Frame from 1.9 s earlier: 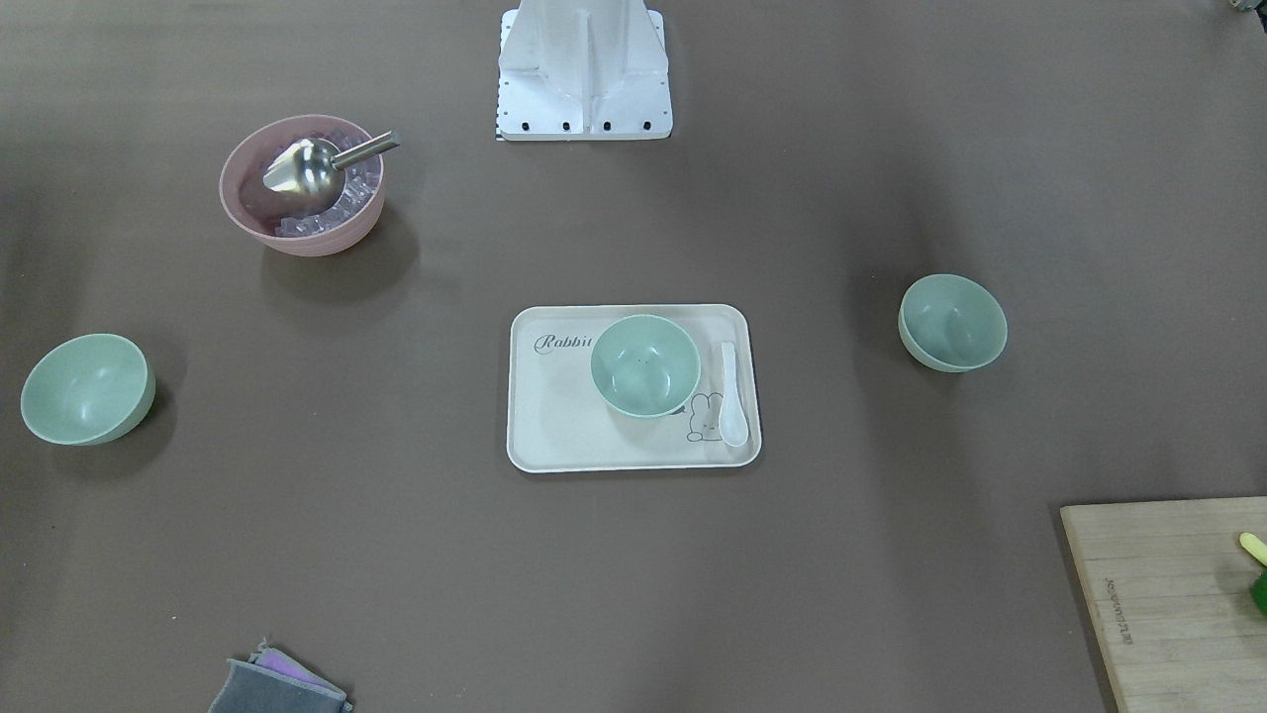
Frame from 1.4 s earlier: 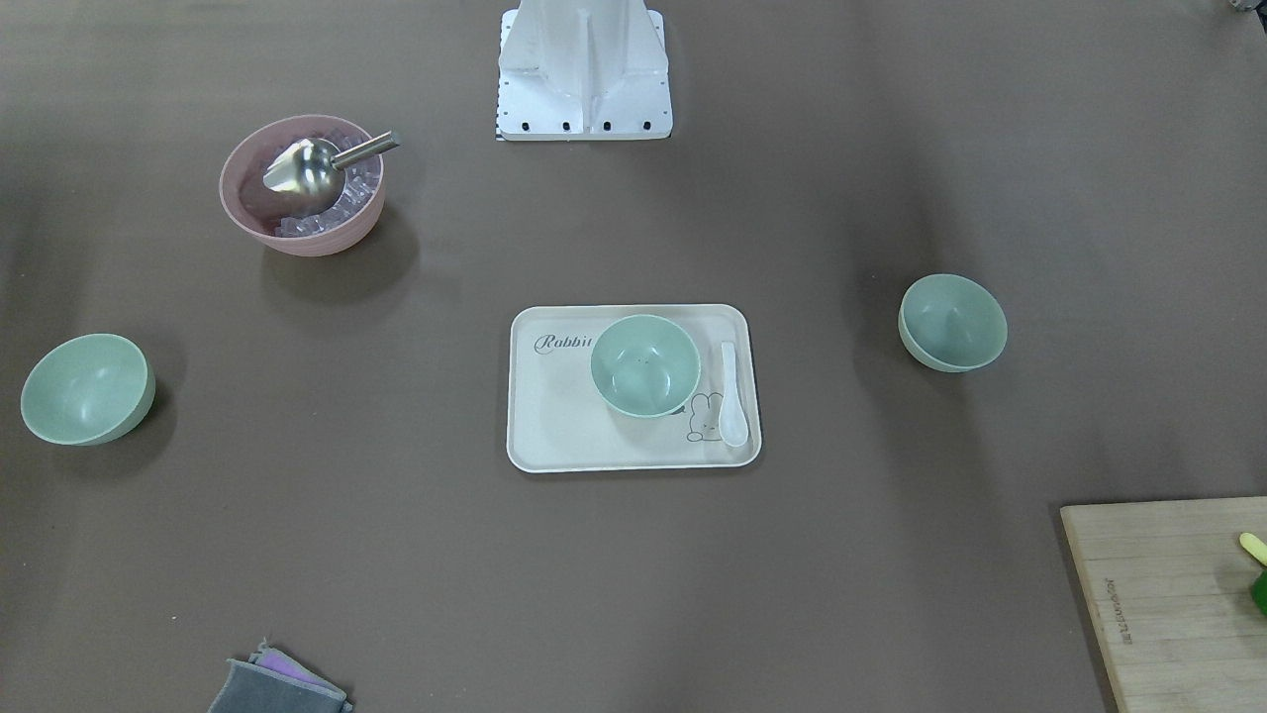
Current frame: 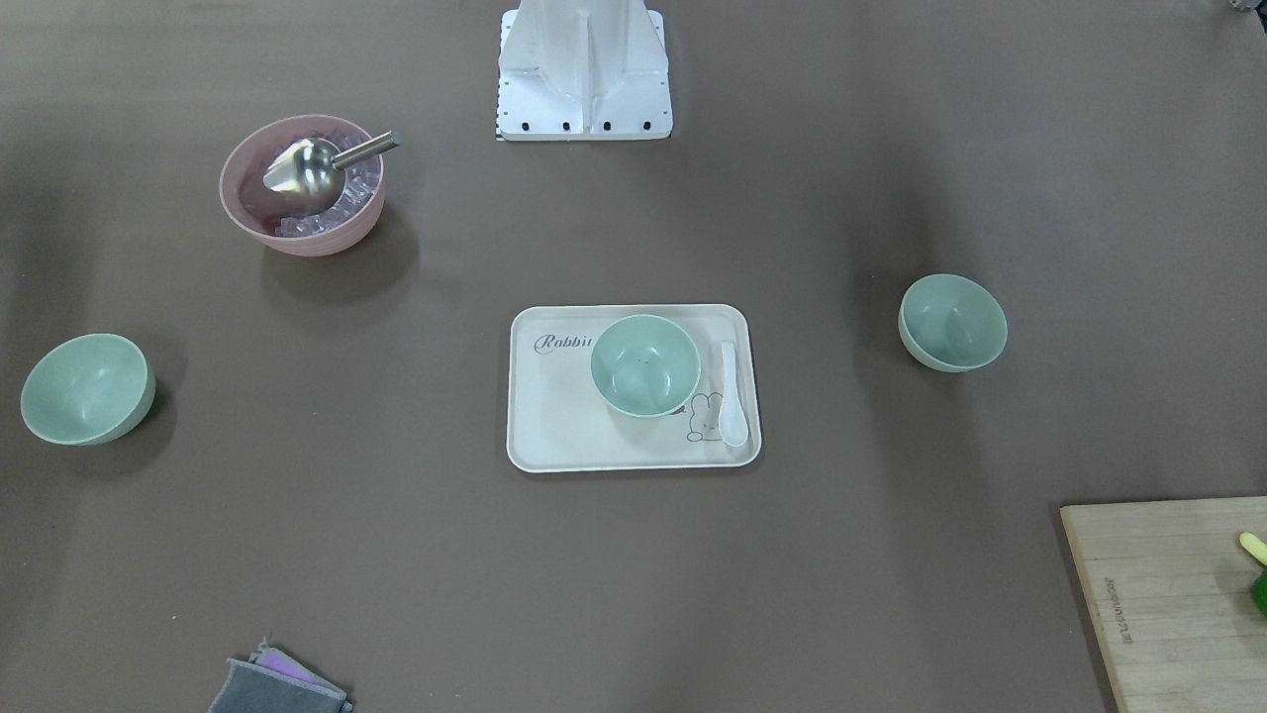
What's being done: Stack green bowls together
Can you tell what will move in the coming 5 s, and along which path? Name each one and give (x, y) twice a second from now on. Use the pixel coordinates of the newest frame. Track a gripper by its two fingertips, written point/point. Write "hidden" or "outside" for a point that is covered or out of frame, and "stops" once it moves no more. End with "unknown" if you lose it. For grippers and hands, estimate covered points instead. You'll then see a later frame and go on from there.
green bowl: (89, 390) (89, 390) (89, 390) (89, 390) (90, 394) (124, 401) (239, 395) (354, 390) (460, 384) (527, 372) (595, 361)
green bowl: (952, 323) (952, 323) (952, 323) (952, 323) (952, 323) (952, 323) (952, 323) (952, 323) (948, 323) (926, 326) (905, 329)
robot's left gripper: outside outside (1227, 337)/(1157, 336) (1173, 351)/(1103, 350) (1166, 353)/(1096, 352) (1165, 356)/(1094, 355) (1125, 364)/(1055, 365) (1064, 356)/(1000, 351) (1033, 345)/(982, 338) (981, 331)/(974, 330) (955, 332)/(952, 332)
robot's right gripper: outside outside outside (19, 416)/outside (20, 427)/outside (37, 436)/(32, 438) (80, 427)/(76, 428) (266, 415)/(262, 415) (413, 394)/(409, 395) (495, 372)/(491, 372) (563, 361)/(559, 361)

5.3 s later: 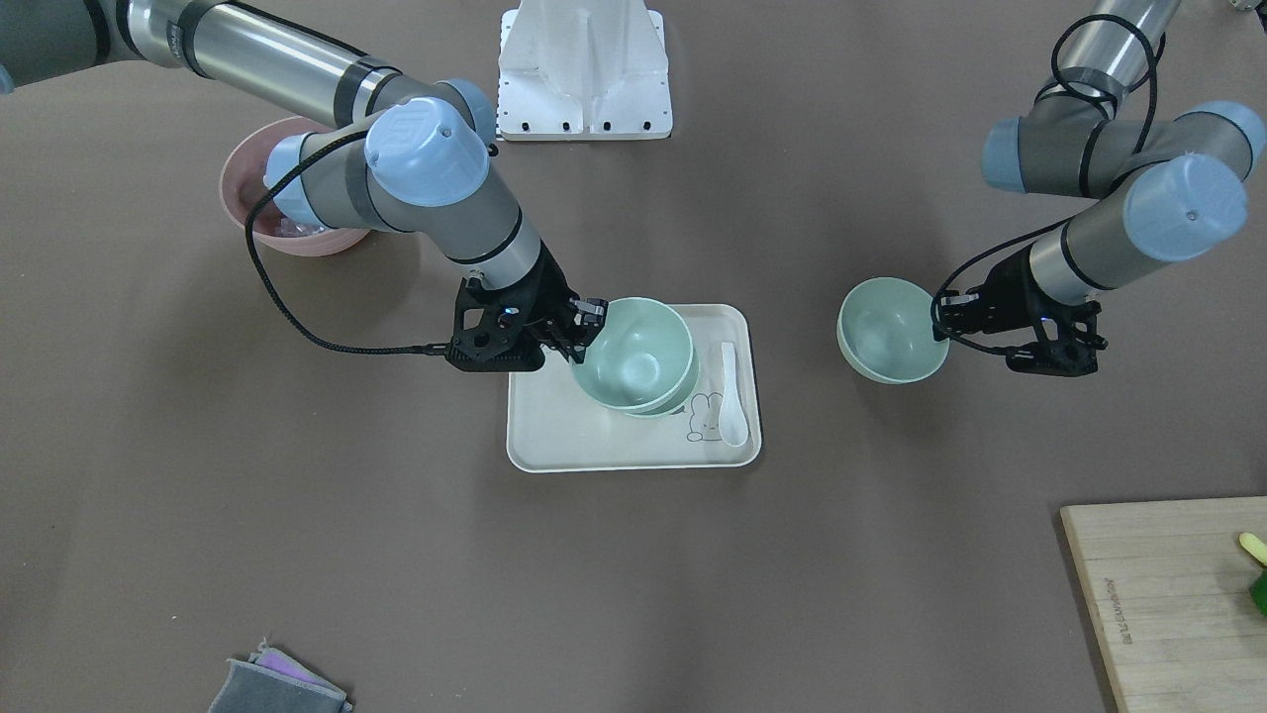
green bowl: (893, 331) (858, 343) (824, 356) (754, 357) (702, 349) (668, 332) (651, 329) (649, 351) stops
robot's left gripper: (934, 334)/(931, 333) (916, 337)/(914, 337) (879, 349)/(877, 349) (803, 356)/(801, 357) (736, 337)/(734, 337) (712, 320)/(709, 320) (714, 320)/(692, 319) (833, 350)/(768, 348) (1074, 368)/(1005, 355) outside/(1219, 328) outside
robot's right gripper: (586, 360)/(582, 360) (600, 352)/(596, 352) (595, 328)/(551, 329) (477, 345)/(406, 343) (341, 391)/(267, 391) (297, 410)/(222, 412) (254, 425)/(179, 428) (182, 448)/(104, 453) outside outside outside

